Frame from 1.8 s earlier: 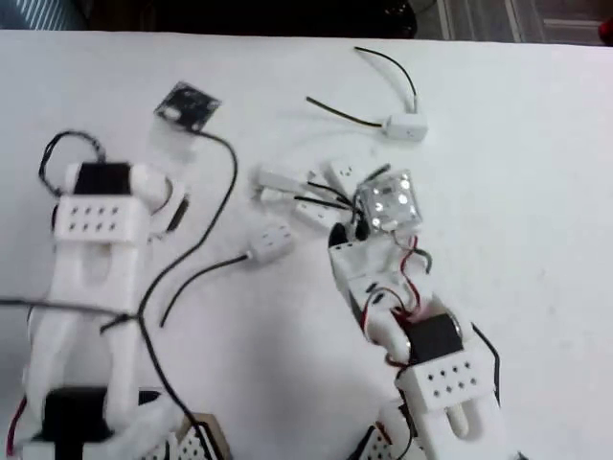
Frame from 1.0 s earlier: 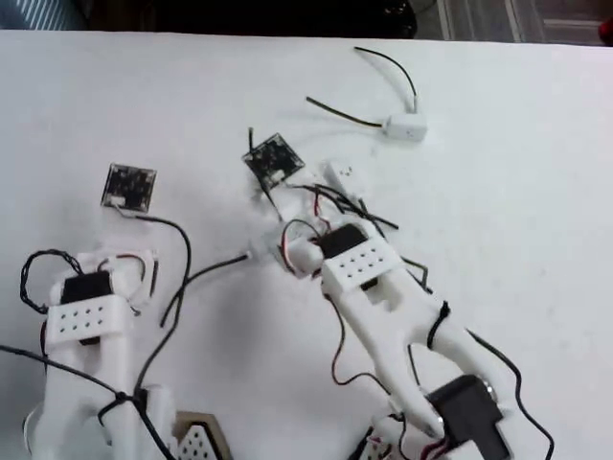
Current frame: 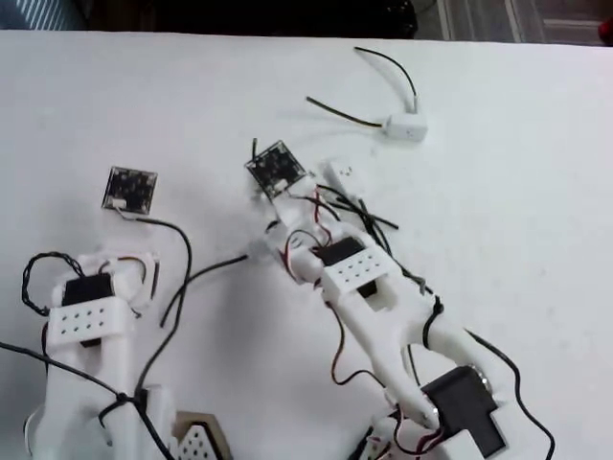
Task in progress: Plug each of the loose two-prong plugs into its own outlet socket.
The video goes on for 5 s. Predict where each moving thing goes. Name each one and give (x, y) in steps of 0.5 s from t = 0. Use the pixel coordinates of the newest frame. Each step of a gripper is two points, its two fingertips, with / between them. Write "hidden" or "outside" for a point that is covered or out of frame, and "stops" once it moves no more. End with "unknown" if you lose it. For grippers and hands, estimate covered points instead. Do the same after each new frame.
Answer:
white outlet socket with black wire: (271, 245) (275, 251) (277, 253) (283, 252) (286, 252) (287, 255) (288, 261) (288, 261) (288, 263) (288, 260) (286, 257)
left gripper: (132, 264)/(147, 267) (132, 264)/(147, 267) (133, 266)/(148, 269) (133, 266)/(148, 269) (133, 266)/(148, 269) (133, 266)/(148, 269) (133, 266)/(148, 269) (133, 266)/(156, 271) (144, 258)/(181, 267) (198, 247)/(232, 263) (257, 247)/(282, 271)
right gripper: (271, 228)/(292, 221) (277, 234)/(297, 226) (279, 235)/(299, 228) (294, 212)/(315, 206) (297, 216)/(319, 210) (291, 238)/(312, 232) (292, 243)/(314, 239) (294, 244)/(317, 238) (313, 237)/(339, 231) (363, 217)/(389, 215) (399, 202)/(425, 206)

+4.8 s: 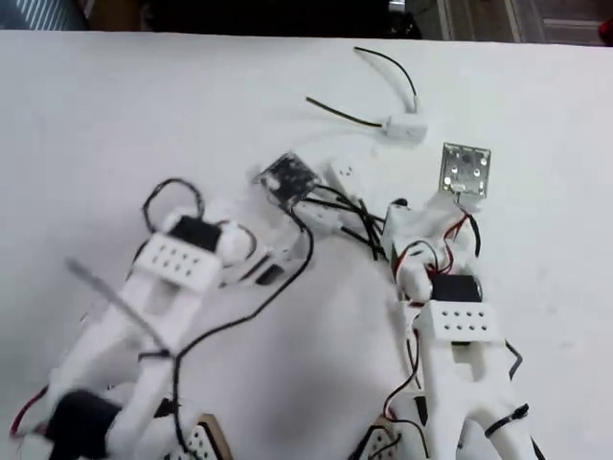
white outlet socket with black wire: (286, 257) hidden hidden hidden hidden hidden hidden hidden hidden (215, 140) (215, 139)
white two-prong plug with black wire: (301, 244) hidden hidden hidden hidden hidden hidden hidden hidden (221, 116) (222, 116)
left gripper: (253, 249)/(279, 274) (262, 243)/(286, 266) (271, 236)/(293, 259) (274, 232)/(294, 253) (273, 229)/(292, 248) (271, 225)/(289, 243) (248, 201)/(267, 217) (231, 180)/(253, 194) (216, 160)/(243, 175) (202, 141)/(233, 155) (179, 118)/(217, 132)

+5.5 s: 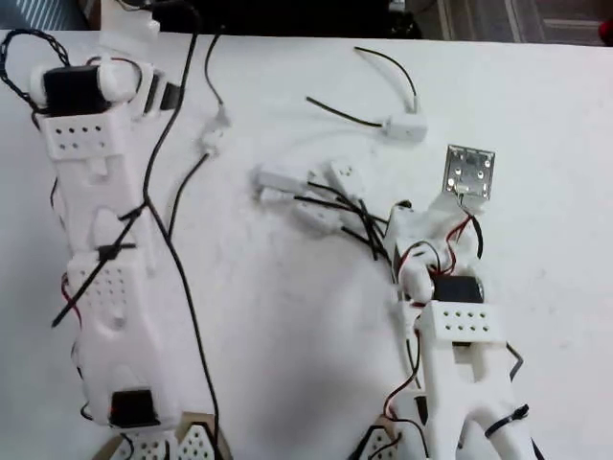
white outlet socket with black wire: (344, 178) (344, 178) (344, 178) (344, 178) (344, 178) (344, 178) (345, 176) (351, 172) (354, 168) stops
left gripper: (137, 94)/(182, 98) (120, 137)/(179, 148) (112, 208)/(167, 212) (130, 237)/(179, 241) (144, 260)/(190, 264) (147, 263)/(192, 266) stops
right gripper: (402, 203)/(428, 207) (374, 216)/(401, 214) (325, 215)/(351, 207) (324, 206)/(346, 194) (323, 198)/(342, 184) (323, 196)/(340, 183) (325, 193)/(340, 178) (338, 195)/(351, 181) (351, 195)/(362, 184) (353, 194)/(363, 183) (372, 172)/(387, 165)

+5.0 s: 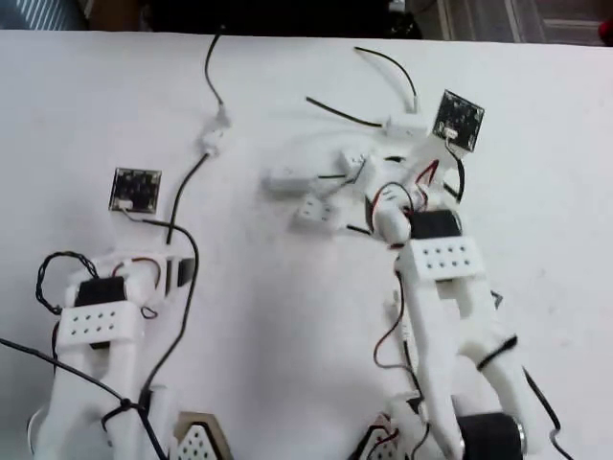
right gripper: (372, 172)/(387, 165) (417, 176)/(435, 176) (385, 209)/(401, 204) (352, 241)/(367, 232) (353, 247)/(368, 237) (353, 253)/(368, 243) (357, 263)/(373, 254) (367, 280)/(382, 271) (371, 290)/(386, 279) (359, 290)/(375, 280) (358, 286)/(375, 276)

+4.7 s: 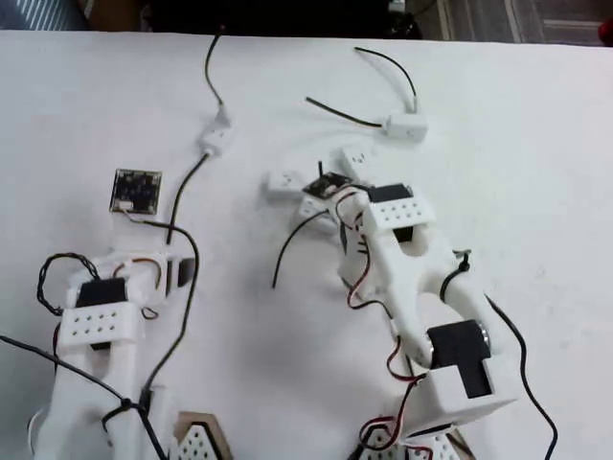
white two-prong plug with black wire: hidden hidden (369, 275) hidden hidden hidden hidden hidden hidden hidden (280, 267)
left gripper: (149, 266)/(193, 270) (149, 266)/(193, 270) (149, 266)/(193, 270) (149, 266)/(193, 270) (149, 266)/(193, 270) (149, 266)/(193, 270) (149, 266)/(193, 270) (149, 266)/(193, 270) (149, 266)/(193, 270) (163, 244)/(212, 251) (180, 216)/(235, 226)
right gripper: (352, 289)/(370, 280) (362, 284)/(378, 274) (365, 278)/(382, 269) (366, 280)/(383, 271) (365, 287)/(382, 278) (364, 293)/(381, 285) (367, 298)/(385, 288) (371, 302)/(388, 292) (368, 292)/(386, 283) (328, 283)/(347, 273) (279, 274)/(300, 263)

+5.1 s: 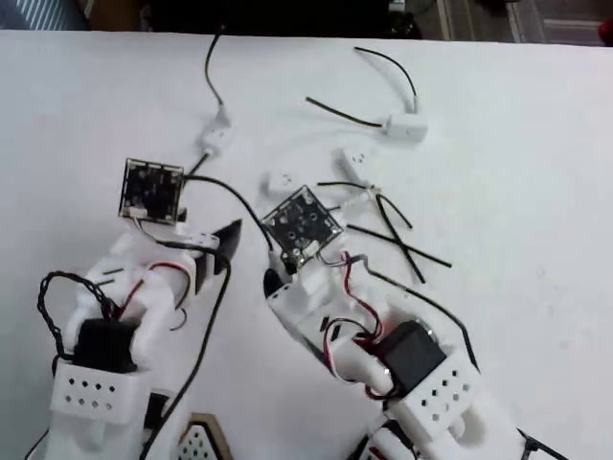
white outlet socket with black wire: (291, 185) (291, 185) (291, 185) (291, 185) (291, 185) (291, 185) (291, 185) (288, 186) (289, 159) (270, 201) (255, 278)
white two-prong plug with black wire: (280, 267) hidden (314, 251) (372, 223) (396, 210) (398, 209) (398, 209) (410, 204) stops
left gripper: (183, 211)/(239, 221) (226, 225)/(278, 251) (201, 219)/(256, 238) (215, 217)/(263, 237) (242, 178)/(271, 205) (263, 170)/(281, 197) (283, 172)/(291, 198) (283, 176)/(286, 198) (282, 152)/(288, 176) (257, 195)/(268, 220) (242, 280)/(255, 303)
right gripper: (269, 272)/(290, 261) (271, 272)/(292, 258) (292, 255)/(317, 246) (358, 218)/(388, 223) (385, 204)/(417, 215) (388, 202)/(420, 214) (388, 202)/(420, 214) (400, 199)/(432, 212) stops

